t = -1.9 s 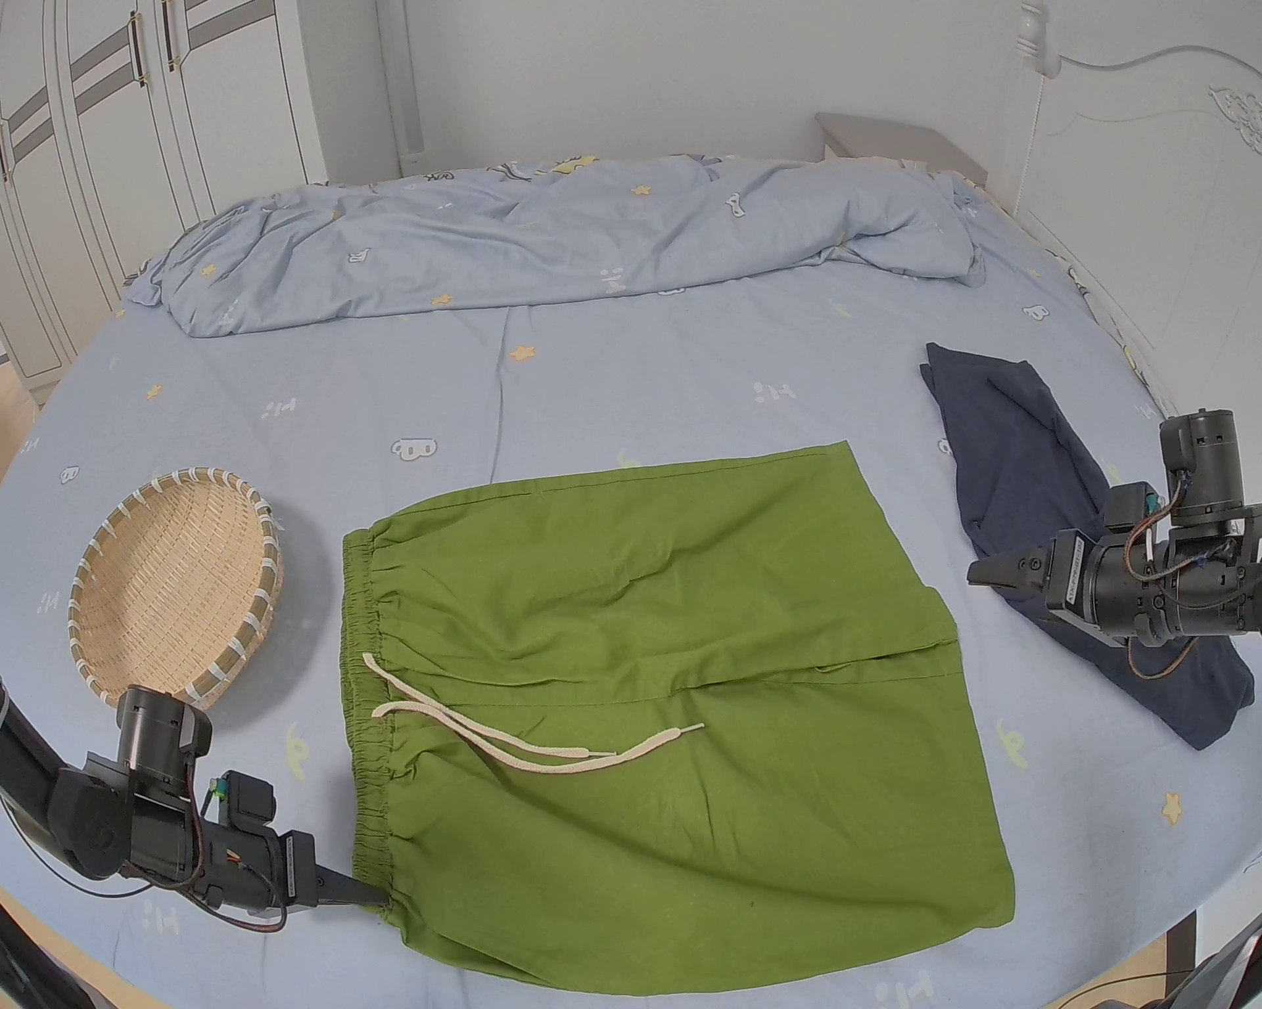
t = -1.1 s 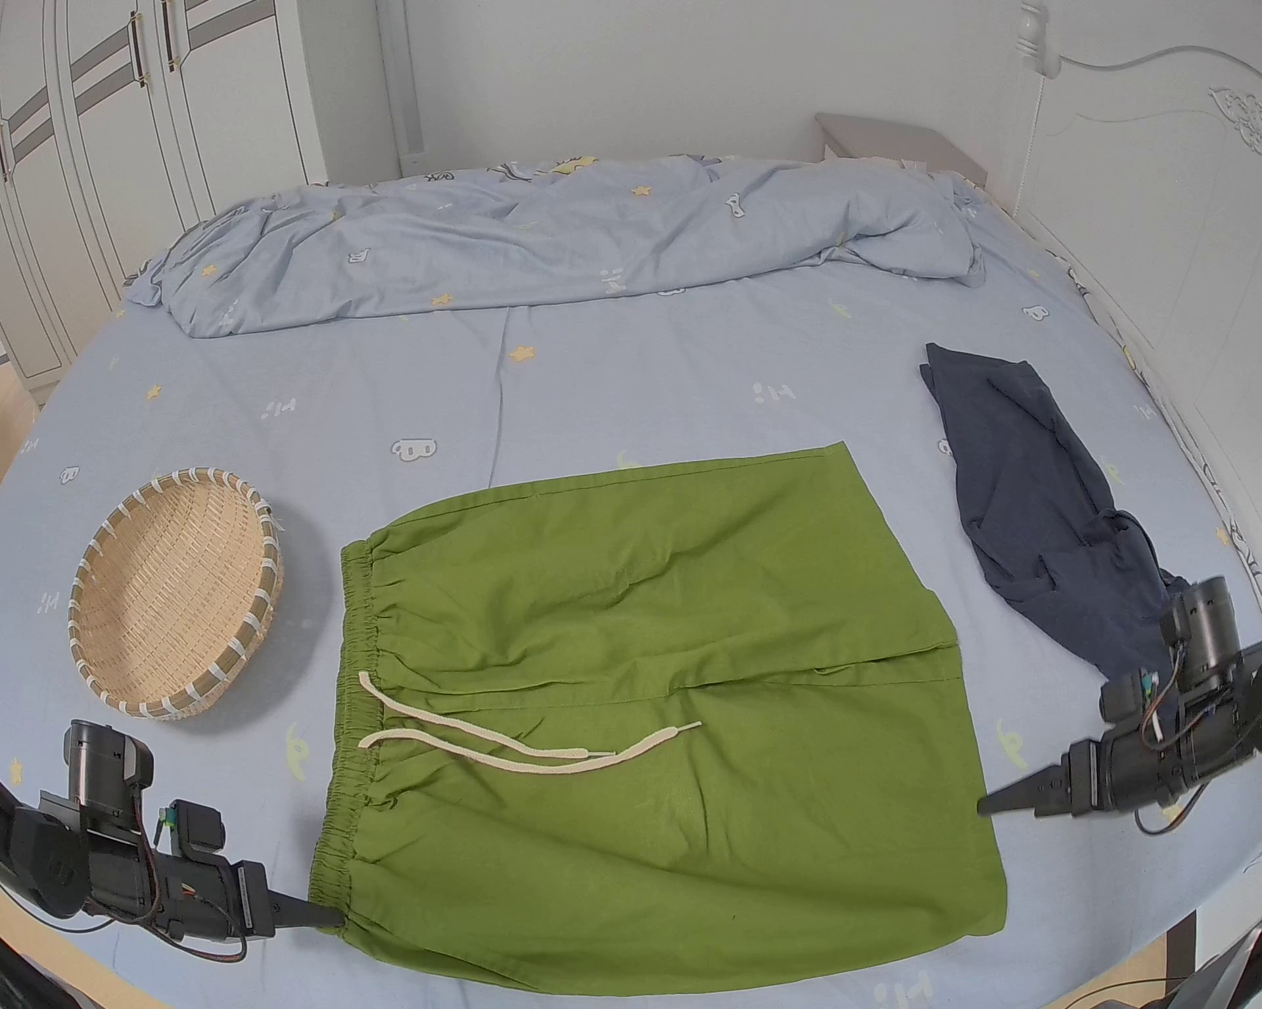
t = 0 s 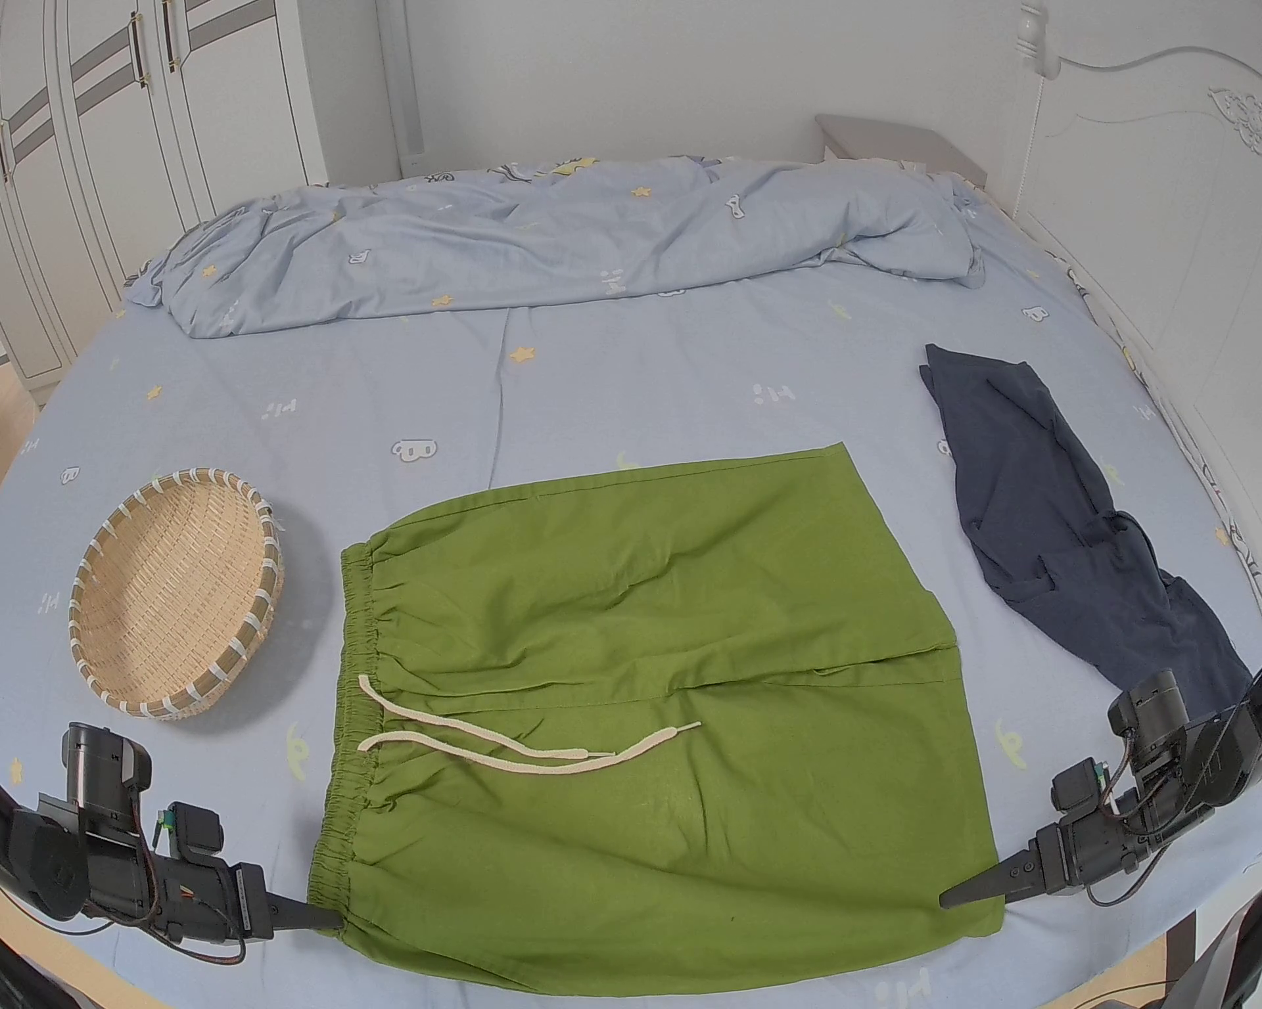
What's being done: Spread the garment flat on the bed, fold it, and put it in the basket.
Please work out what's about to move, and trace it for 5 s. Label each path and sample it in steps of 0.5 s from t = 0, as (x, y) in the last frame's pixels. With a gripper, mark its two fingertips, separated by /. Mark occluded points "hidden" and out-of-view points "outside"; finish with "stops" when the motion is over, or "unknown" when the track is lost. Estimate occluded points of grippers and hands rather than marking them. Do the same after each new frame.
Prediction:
green shorts: (657, 725) (659, 725) (665, 753) (656, 701) (649, 634) (642, 583) (641, 579) (651, 584) (656, 587) (646, 592) (638, 593)
robot's left gripper: (332, 912)/(337, 911) (324, 906)/(329, 905) (324, 939)/(329, 938) (310, 887)/(315, 885) (272, 683)/(277, 677) (285, 568)/(290, 561) (304, 573)/(310, 566) stops
robot's right gripper: (944, 899)/(983, 900) (991, 895)/(993, 896) (997, 953)/(1000, 953) (1014, 870)/(1017, 871) (1009, 586)/(1013, 588) (936, 371)/(941, 374) (895, 414)/(899, 417) (956, 417)/(961, 420) (979, 433)/(984, 436) (939, 446)/(943, 449) (907, 440)/(912, 442)

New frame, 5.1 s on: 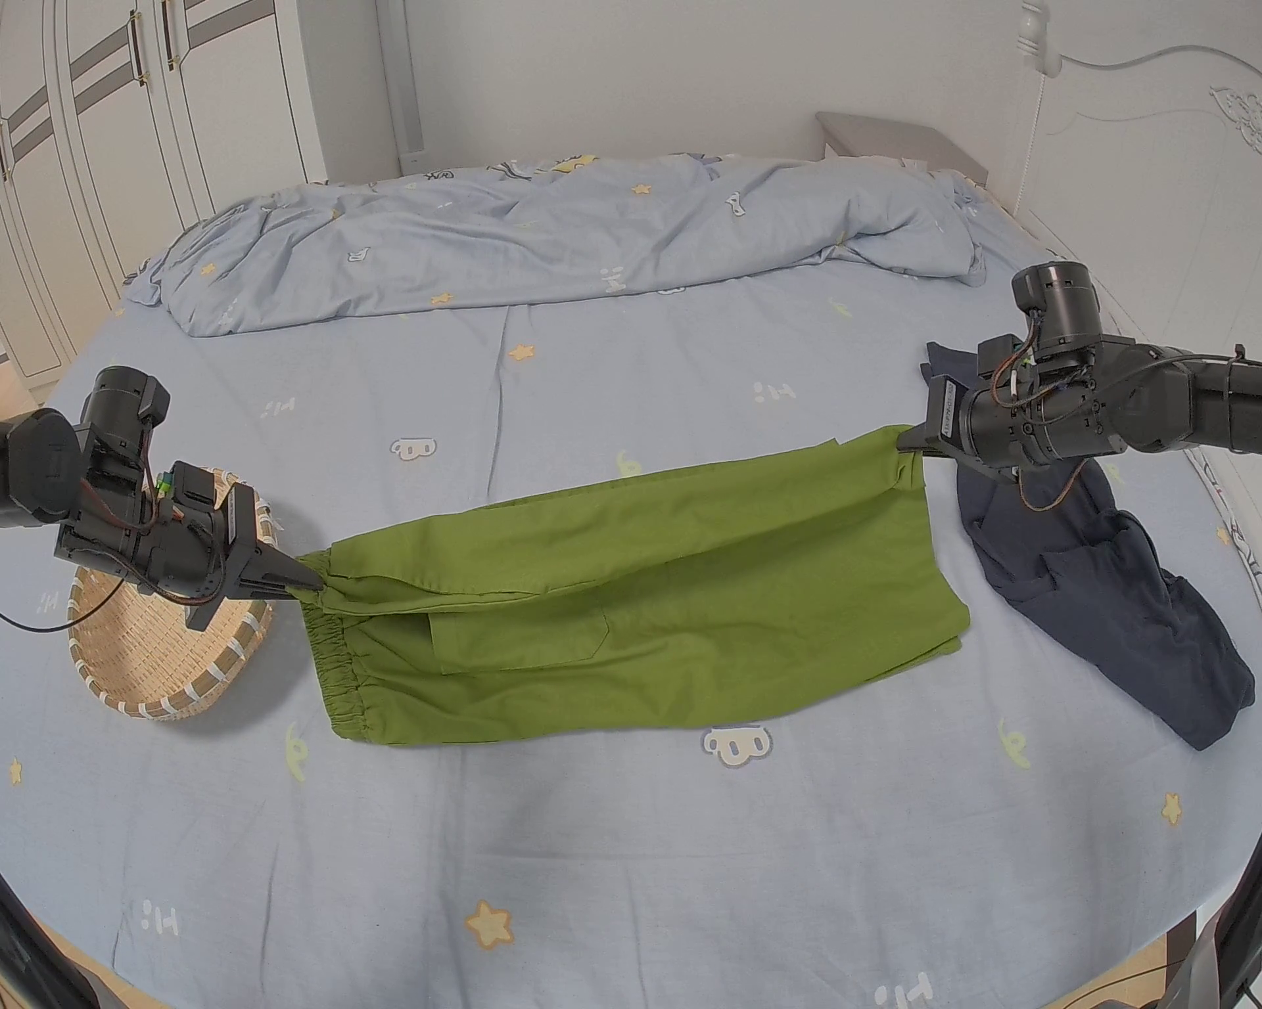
robot's left gripper: (312, 581)/(318, 574) (322, 589)/(327, 583) (315, 605)/(360, 552) (361, 595)/(419, 527) (370, 535)/(411, 456) (363, 564)/(412, 491) (338, 642)/(392, 600) (330, 668)/(389, 635) (348, 655)/(406, 620) (376, 644)/(406, 621) (378, 629)/(386, 623)
robot's right gripper: (902, 444)/(906, 446) (892, 460)/(897, 462) (847, 453)/(919, 484) (860, 463)/(931, 495) (877, 459)/(949, 493) (892, 456)/(955, 497) (930, 472)/(977, 520) (922, 485)/(969, 532) (905, 498)/(955, 543) (902, 503)/(952, 548) (910, 553)/(960, 590)

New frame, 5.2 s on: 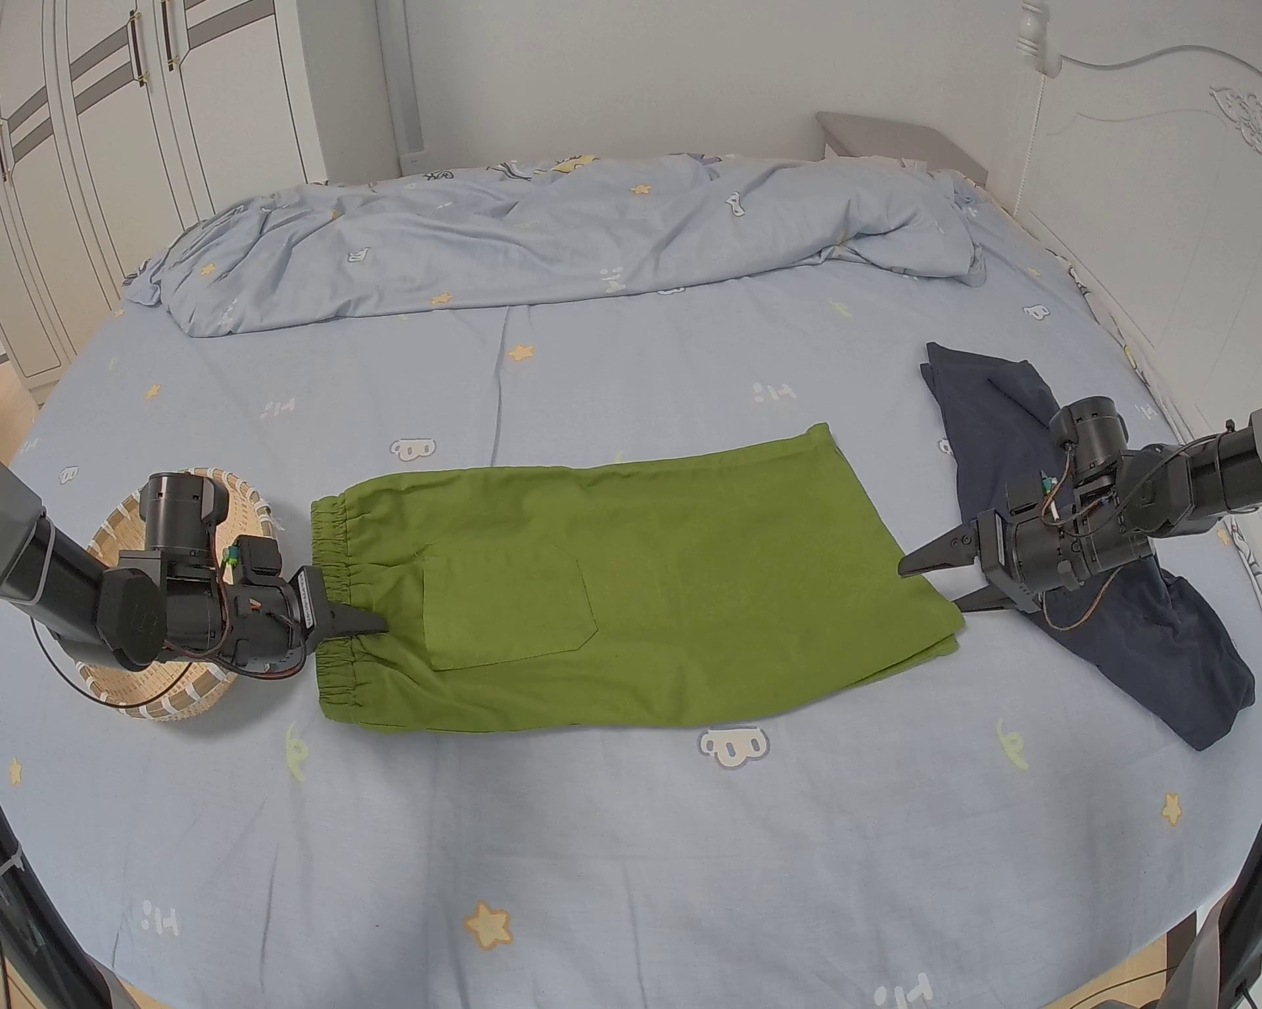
green shorts: (627, 585) (625, 585) (625, 585) (626, 624) (627, 725) (631, 804) (632, 821) (609, 819) (584, 806) (606, 790) (666, 794)
robot's left gripper: (374, 622)/(382, 615) (372, 618)/(380, 611) (373, 618)/(380, 612) (361, 628)/(369, 621) (330, 720)/(339, 716) (334, 827)/(343, 824) (334, 829)/(343, 827) (301, 800)/(310, 798) (265, 754)/(275, 750) (375, 712)/(394, 709) (576, 758)/(603, 758)
robot's right gripper: (901, 572)/(952, 606) (881, 599)/(934, 631) (913, 615)/(918, 618) (936, 631)/(942, 635) (971, 772)/(978, 773) (989, 869)/(996, 869) (964, 853)/(1030, 851) (987, 691)/(1054, 710) (999, 667)/(1064, 690) stops

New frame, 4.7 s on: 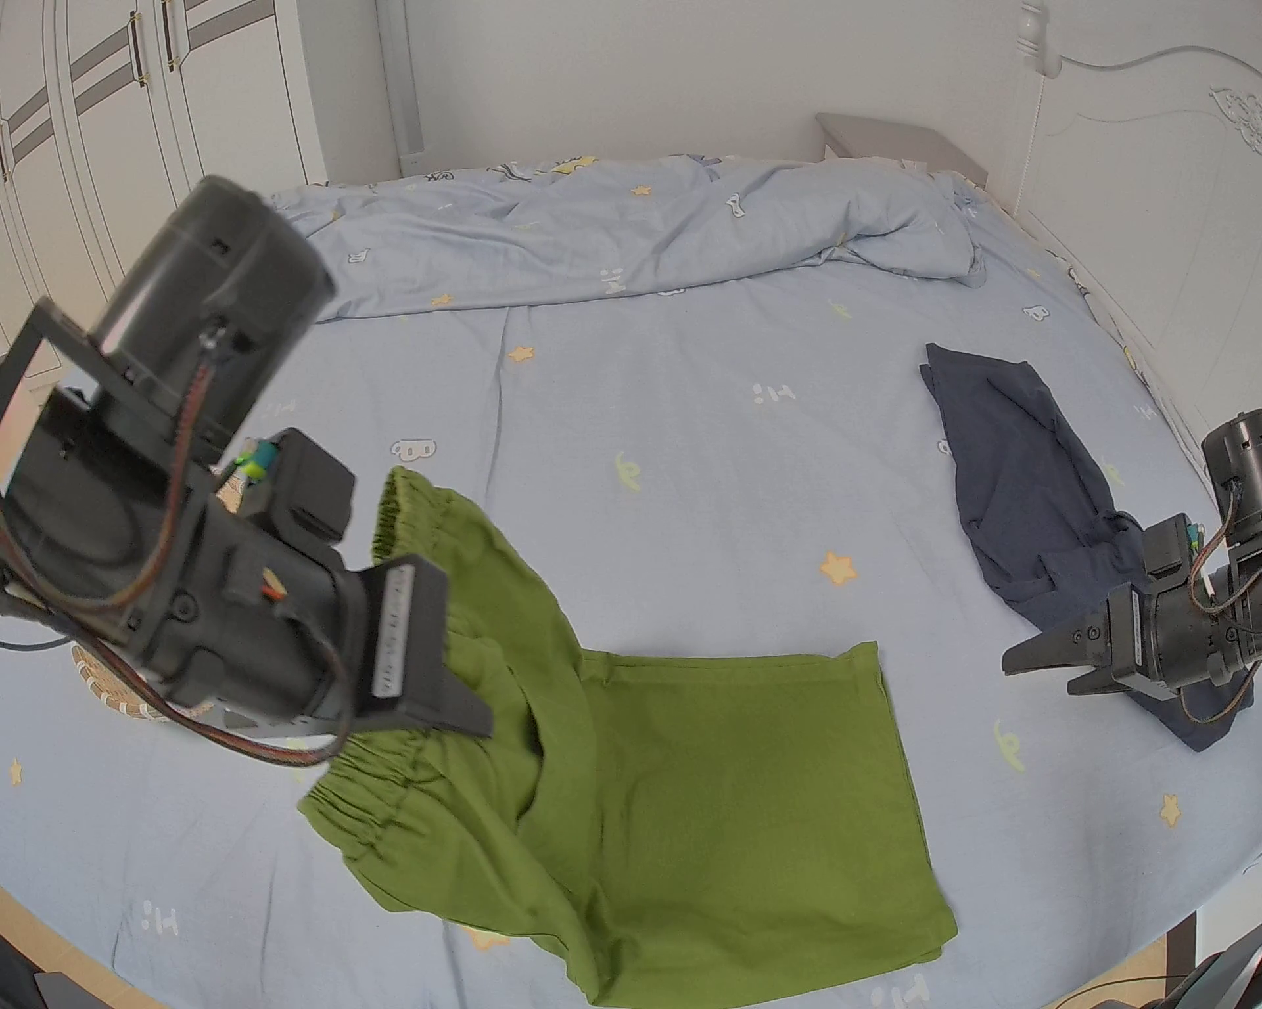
green shorts: (625, 784) (693, 801) (733, 811) (743, 821) (745, 827) (747, 828) (750, 829) (753, 829) (737, 812) (692, 768) (639, 727)
robot's left gripper: (466, 712)/(491, 709) (633, 774)/(661, 775) (748, 773)/(777, 775) (817, 740)/(1008, 717) (703, 696)/(873, 641) (521, 757)/(623, 751) (547, 799)/(636, 802) (607, 830)/(698, 843) (668, 844)/(753, 853) (675, 805)/(684, 804) (601, 709)/(610, 707)
robot's right gripper: (1008, 664)/(1072, 685) (1007, 667)/(1071, 688) (1006, 669)/(1070, 690) (1005, 672)/(1069, 693) (979, 701)/(1046, 715) (873, 816)/(945, 804) (805, 938)/(874, 912) (830, 938)/(890, 922) (829, 929)/(884, 914) (844, 798)/(896, 804) (916, 655)/(956, 685)

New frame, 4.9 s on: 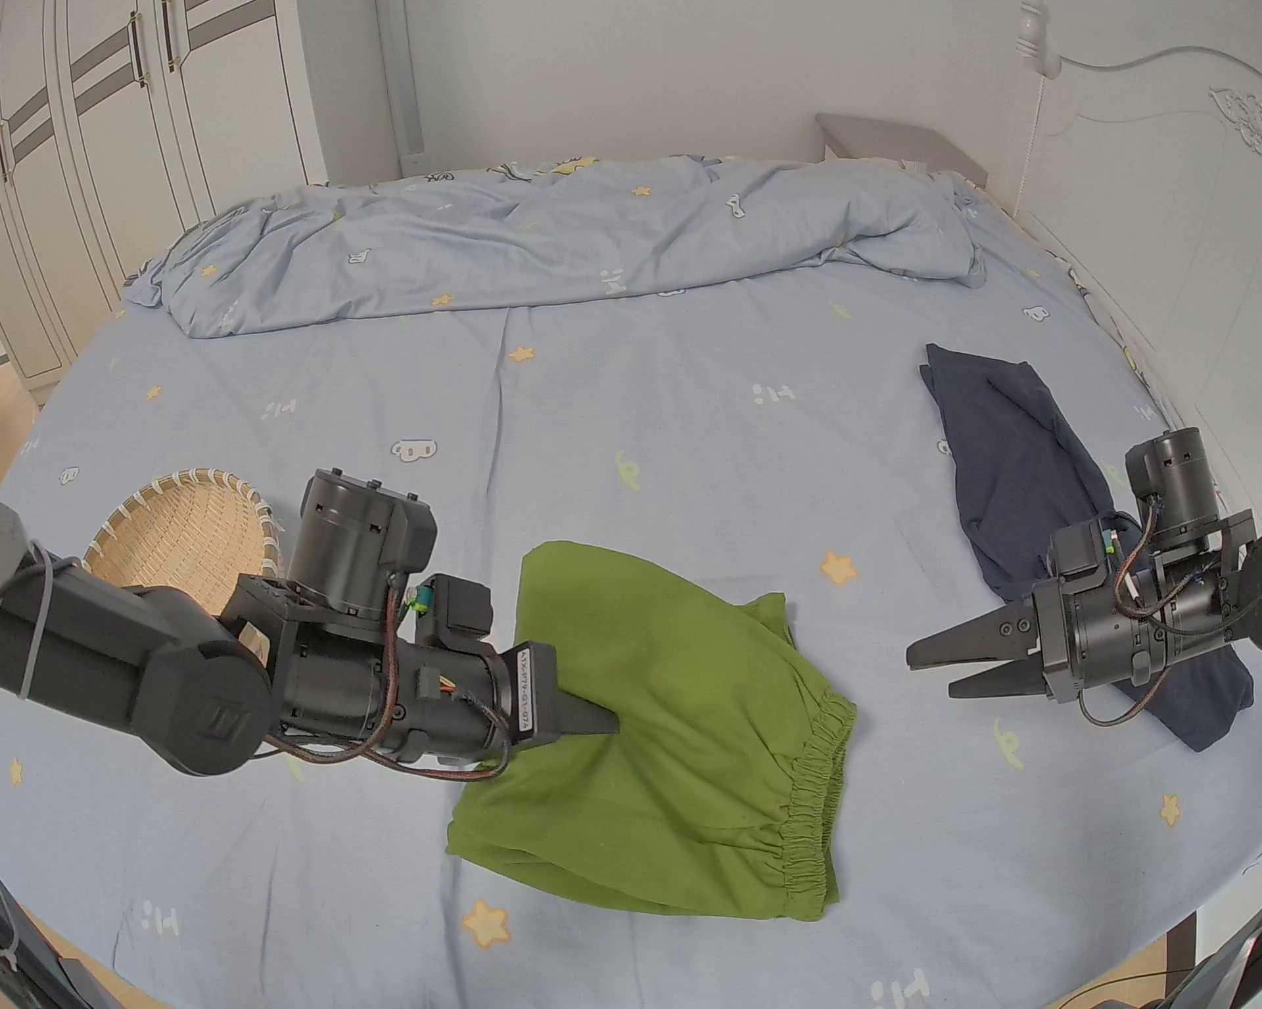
green shorts: (657, 733) (570, 702) (517, 674) (501, 623) (485, 571) (469, 520) (323, 424) (298, 453) (325, 562) (326, 573) (327, 584)
robot's left gripper: (607, 712)/(616, 709) (533, 675)/(542, 672) (510, 633)/(518, 631) (537, 640)/(546, 639) (554, 620)/(564, 624) (403, 403)/(408, 403) (247, 317)/(251, 315) (250, 376)/(253, 373) (264, 553)/(268, 549) (270, 651)/(275, 647) (298, 654)/(304, 649)
robot's right gripper: (912, 659)/(953, 688) (915, 659)/(955, 688) (912, 663)/(953, 692) (913, 663)/(953, 691) (914, 665)/(954, 692) (918, 665)/(957, 690) (923, 664)/(960, 688) (924, 663)/(962, 687) (922, 671)/(958, 693) (916, 687)/(952, 703) (916, 690)/(952, 705)

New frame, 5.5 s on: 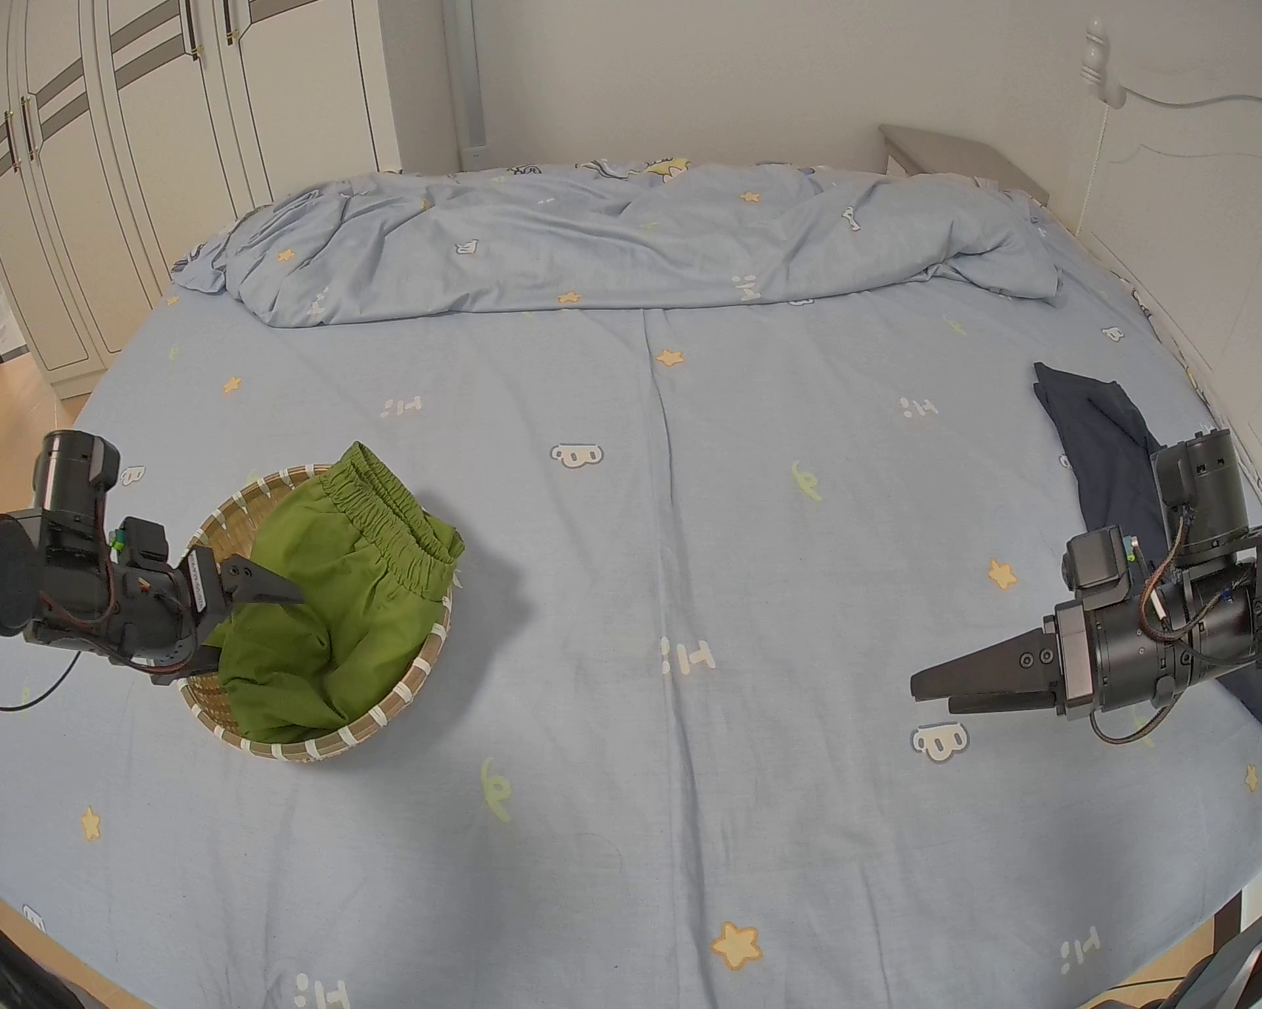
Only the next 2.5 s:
robot's left gripper: (242, 648)/(301, 589) (154, 675)/(213, 641) (142, 888)/(199, 964) (159, 952)/outside (27, 837)/(109, 875) (56, 847)/(146, 894)
robot's right gripper: (916, 689)/(953, 704) (985, 679)/(1030, 672) (1177, 818)/(1199, 768) (1157, 914)/(1210, 856) (1179, 838)/(1246, 802) (1160, 855)/(1229, 812)

